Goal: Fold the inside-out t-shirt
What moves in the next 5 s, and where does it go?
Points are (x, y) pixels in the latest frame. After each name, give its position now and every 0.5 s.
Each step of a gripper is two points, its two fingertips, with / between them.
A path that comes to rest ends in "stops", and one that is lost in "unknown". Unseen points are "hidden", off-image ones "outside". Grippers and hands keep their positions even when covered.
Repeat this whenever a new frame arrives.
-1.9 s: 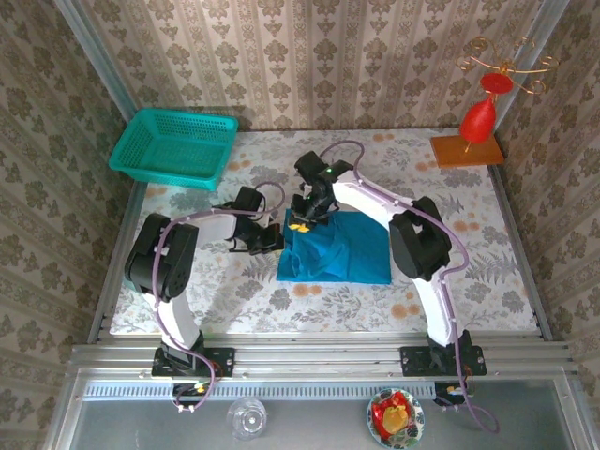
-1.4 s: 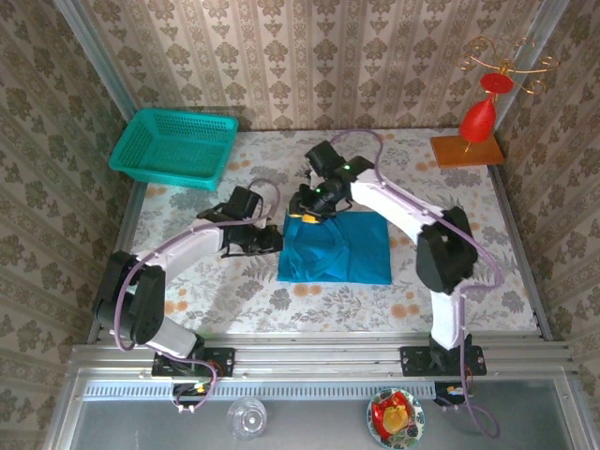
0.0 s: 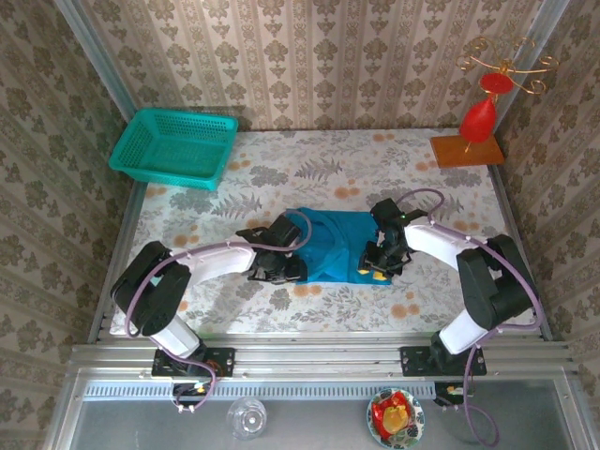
blue t-shirt: (336, 247) (336, 247) (337, 247) (337, 247) (337, 247) (337, 247) (336, 248) (331, 251) (327, 254) (323, 256) (319, 264)
robot's left gripper: (294, 279)/(303, 278) (290, 265)/(290, 265) (282, 278)/(285, 278) (275, 245)/(281, 244) (288, 247)/(293, 247) (290, 258)/(293, 258) (295, 271)/(297, 271) (285, 247)/(286, 247) (296, 212)/(298, 212) (316, 239)/(318, 239) (305, 280)/(305, 280)
robot's right gripper: (363, 272)/(374, 276) (369, 273)/(378, 277) (368, 272)/(378, 276) (367, 250)/(378, 255) (364, 240)/(375, 243) (363, 234)/(374, 237) (366, 233)/(376, 237) (371, 262)/(381, 265) (320, 289)/(331, 292) (349, 216)/(358, 221) (348, 208)/(357, 213)

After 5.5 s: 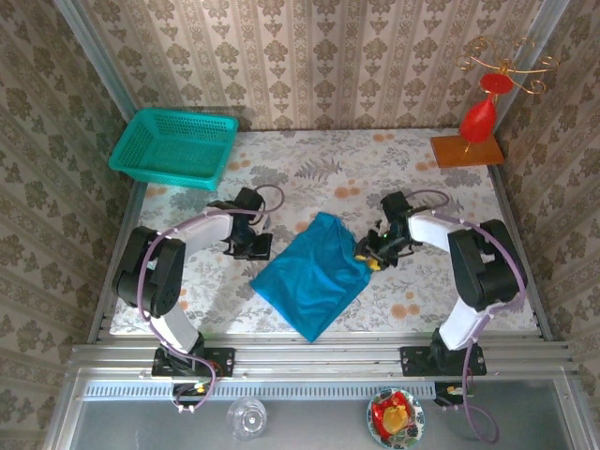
blue t-shirt: (313, 276) (312, 271) (311, 265) (310, 263) (309, 262) (309, 262) (309, 262) (309, 262) (319, 258) stops
robot's left gripper: (266, 258)/(266, 258) (286, 282)/(287, 283) (267, 271)/(267, 271) (263, 246)/(264, 246) (261, 280)/(262, 280) (259, 279)/(260, 279) (269, 265)/(270, 265) (272, 296)/(273, 296) (287, 301)/(287, 301) (288, 232)/(289, 232) (279, 261)/(280, 261)
robot's right gripper: (356, 259)/(366, 265) (337, 237)/(347, 241) (332, 237)/(342, 241) (344, 268)/(355, 268) (345, 277)/(345, 277) (367, 290)/(367, 290) (364, 282)/(373, 284) (345, 289)/(353, 291) (355, 274)/(363, 276) (344, 250)/(352, 253) (337, 273)/(345, 275)

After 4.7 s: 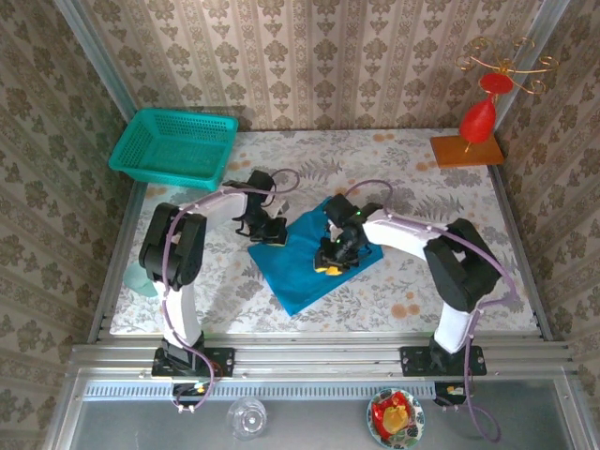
blue t-shirt: (315, 255) (329, 259) (349, 262) (342, 267) (332, 275) stops
robot's left gripper: (282, 244)/(284, 244) (284, 279)/(285, 279) (292, 245)/(295, 245) (269, 211)/(272, 210) (269, 218)/(275, 216) (276, 241)/(283, 239) (287, 232)/(287, 232) (288, 231)/(288, 231) (277, 224)/(284, 222) (278, 233)/(287, 230) (281, 232)/(288, 231)
robot's right gripper: (320, 269)/(328, 271) (362, 269)/(370, 271) (362, 254)/(371, 256) (322, 249)/(329, 250) (301, 262)/(309, 262) (316, 239)/(324, 240) (323, 241)/(331, 242) (329, 241)/(337, 242) (335, 238)/(342, 239) (337, 239)/(345, 240) (341, 242)/(348, 243)

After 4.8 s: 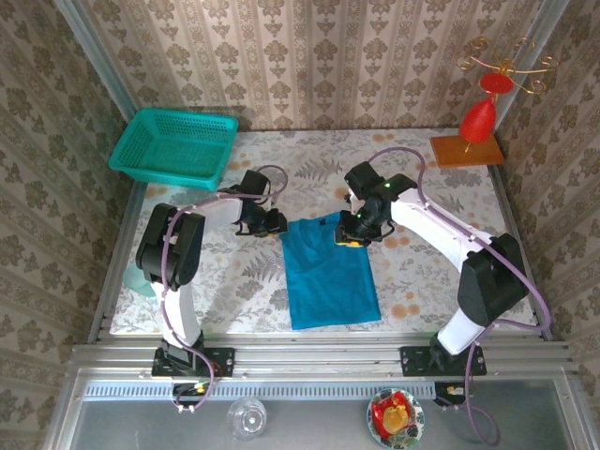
blue t-shirt: (330, 273) (332, 272) (331, 271) (327, 264) (323, 260) (323, 260) (324, 259) (324, 259) (324, 259) (324, 260) (324, 238)
robot's left gripper: (279, 233)/(286, 231) (288, 234)/(296, 232) (291, 231)/(292, 230) (294, 217)/(295, 217) (296, 216)/(296, 216) (296, 216)/(296, 216) (296, 216)/(296, 216) (295, 216)/(296, 216) (295, 216)/(296, 216) (294, 217)/(295, 217) (286, 200)/(286, 200)
robot's right gripper: (340, 242)/(348, 243) (341, 244)/(348, 246) (351, 240)/(358, 242) (363, 225)/(375, 227) (362, 221)/(362, 221) (358, 215)/(359, 215) (359, 214)/(367, 217) (360, 218)/(371, 221) (357, 219)/(367, 220) (359, 219)/(359, 219) (362, 199)/(362, 199)

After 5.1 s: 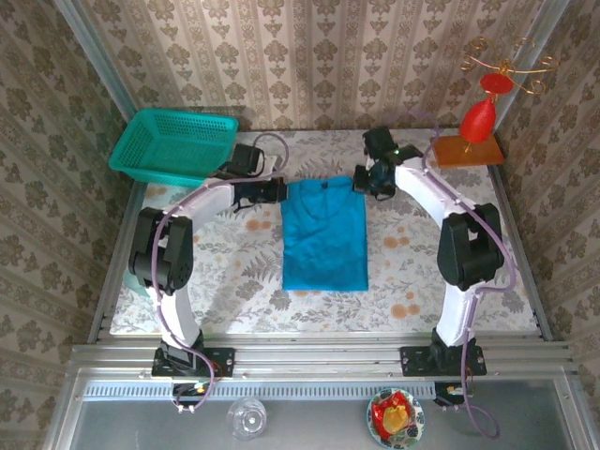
blue t-shirt: (324, 234) (322, 152) (319, 210) (315, 243) stops
robot's left gripper: (285, 194)/(285, 194) (281, 130)/(282, 130) (277, 202)/(278, 202) (273, 231)/(273, 231) (281, 218)/(281, 218) (282, 223)/(282, 223) (283, 223)/(283, 223) (268, 207)/(276, 207) (282, 235)/(283, 235) (280, 237)/(281, 237) (287, 251)/(287, 251)
robot's right gripper: (363, 189)/(363, 189) (371, 127)/(371, 127) (363, 201)/(363, 201) (360, 242)/(360, 242) (361, 232)/(361, 232) (358, 238)/(358, 238) (357, 237)/(358, 237) (357, 228)/(365, 230) (328, 248)/(336, 251) (337, 244)/(344, 247) (341, 224)/(347, 227)

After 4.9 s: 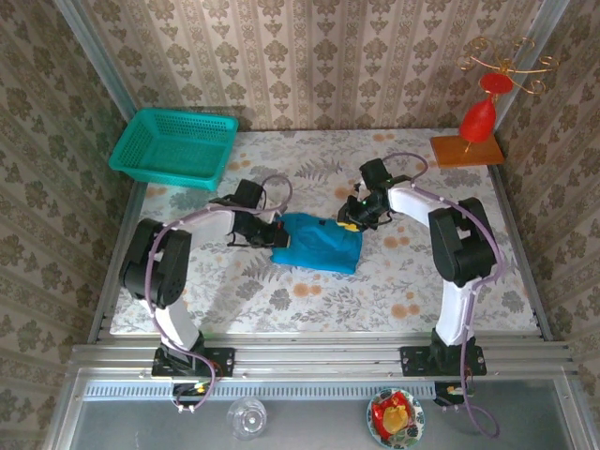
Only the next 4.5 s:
blue t-shirt: (316, 243) (317, 244) (317, 244) (316, 243) (316, 243) (316, 243) (316, 243) (316, 243) (345, 237) (375, 231)
robot's left gripper: (288, 245)/(288, 245) (288, 252)/(288, 252) (287, 252)/(288, 252) (287, 252)/(287, 252) (286, 252)/(287, 252) (286, 252)/(287, 252) (287, 252)/(287, 252) (287, 252)/(288, 252) (284, 250)/(289, 249) (261, 237)/(267, 236)
robot's right gripper: (340, 223)/(346, 226) (346, 221)/(353, 224) (356, 235)/(363, 238) (351, 228)/(351, 228) (352, 230)/(354, 231) (354, 229)/(363, 234) (352, 235)/(360, 240) (348, 232)/(356, 236) (357, 232)/(357, 232) (407, 216)/(408, 216)

